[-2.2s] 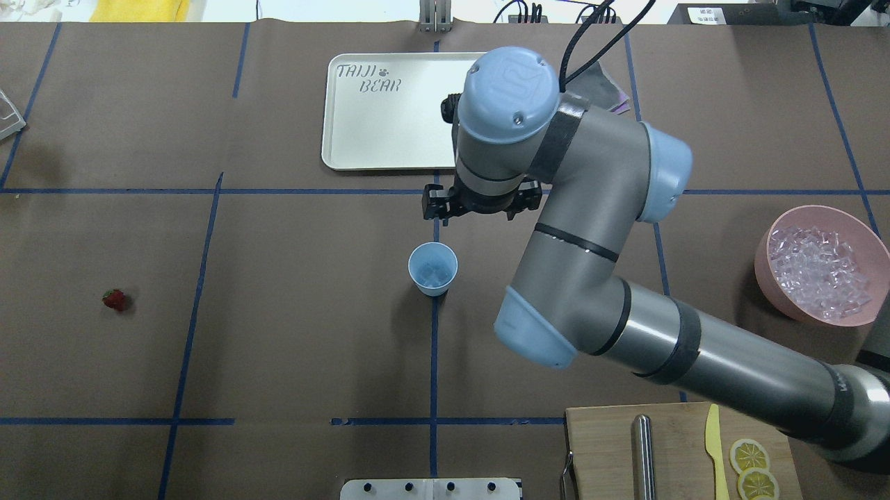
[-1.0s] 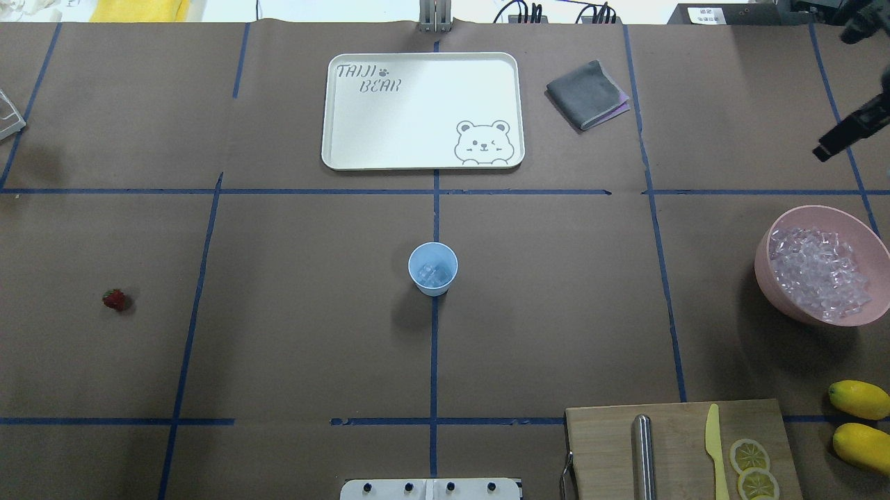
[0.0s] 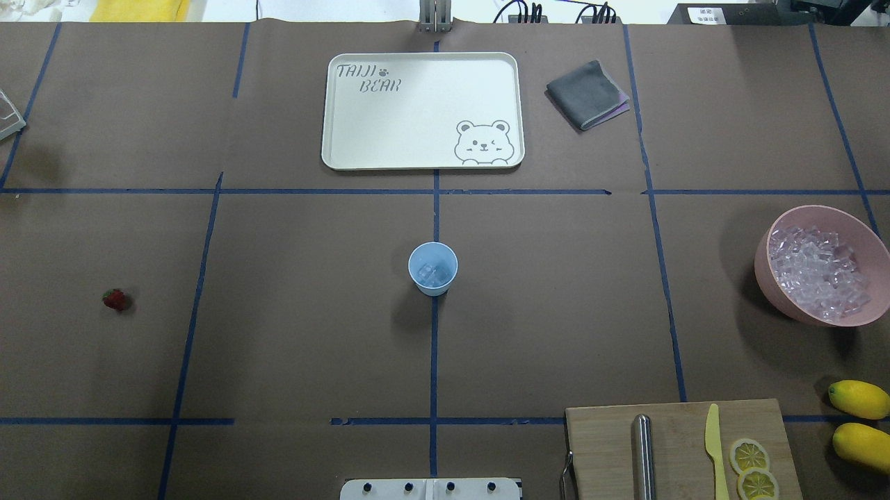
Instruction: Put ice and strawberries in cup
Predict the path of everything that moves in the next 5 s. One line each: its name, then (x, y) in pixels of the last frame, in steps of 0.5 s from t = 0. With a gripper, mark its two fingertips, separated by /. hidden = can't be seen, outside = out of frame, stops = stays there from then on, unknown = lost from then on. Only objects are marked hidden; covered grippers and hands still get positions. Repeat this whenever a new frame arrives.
red strawberry: (115, 299) (115, 299) (115, 299) (115, 299) (115, 299) (115, 299) (115, 299) (115, 299) (115, 300) (117, 302) (149, 294)
left gripper: outside outside (25, 249)/(29, 236) (73, 265)/(77, 254) (101, 279)/(105, 267) (120, 292)/(123, 279) (135, 304)/(138, 290) (128, 307)/(131, 293) (124, 308)/(127, 294) (122, 309)/(126, 295) (153, 301)/(158, 287)

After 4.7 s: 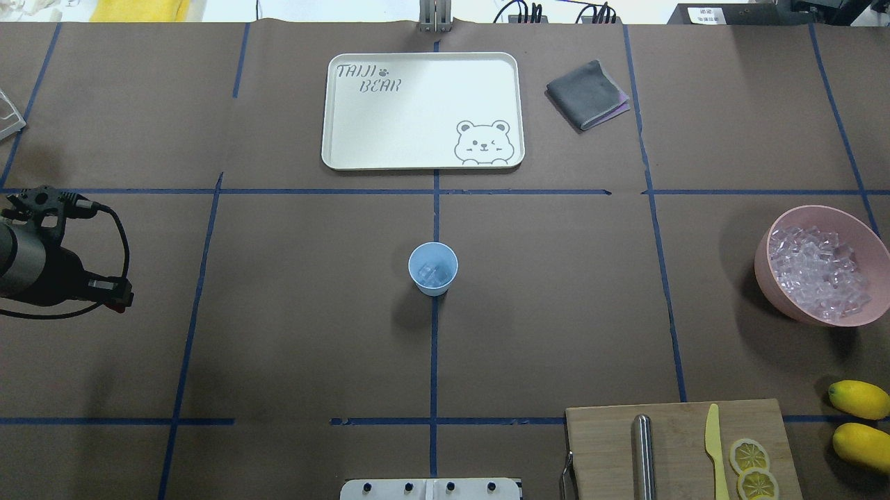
red strawberry: (118, 303) (174, 287) (262, 276) (353, 267) (411, 262) (416, 264) (422, 265) stops
left gripper: (122, 310)/(127, 296) (179, 293)/(184, 280) (262, 281)/(271, 272) (349, 270)/(363, 266) (404, 263)/(421, 263) (409, 263)/(429, 263) (415, 264)/(436, 264) (403, 264)/(422, 260) (354, 263)/(366, 250) (212, 244)/(220, 230) outside

